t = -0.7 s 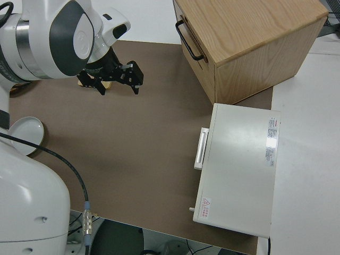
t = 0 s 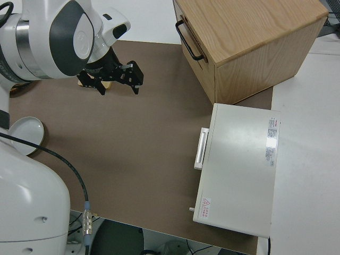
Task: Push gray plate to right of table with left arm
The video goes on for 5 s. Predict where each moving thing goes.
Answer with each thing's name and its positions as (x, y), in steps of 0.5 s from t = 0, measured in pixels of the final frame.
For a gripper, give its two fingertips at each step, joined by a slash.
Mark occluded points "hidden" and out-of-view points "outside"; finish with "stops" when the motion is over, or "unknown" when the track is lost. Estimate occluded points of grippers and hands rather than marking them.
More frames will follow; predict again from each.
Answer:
gray plate: (25, 136) (25, 136) (25, 136) (25, 136) (26, 136) (28, 136) (28, 136) (29, 136) (35, 135) (57, 134) (77, 134)
left gripper: outside outside outside outside (13, 134)/(9, 137) (19, 135)/(16, 139) (18, 135)/(15, 139) (17, 135)/(14, 138) (21, 135)/(19, 139) (42, 137)/(40, 140) (62, 140)/(60, 142)

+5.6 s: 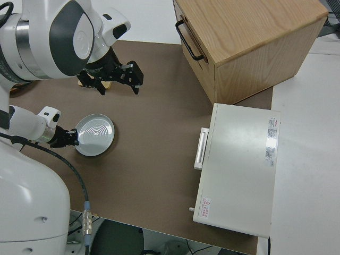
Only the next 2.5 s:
left gripper: (79, 143)/(77, 145) (85, 142)/(79, 147) (63, 132)/(54, 136) (40, 121)/(28, 124) (16, 110)/(2, 113) outside

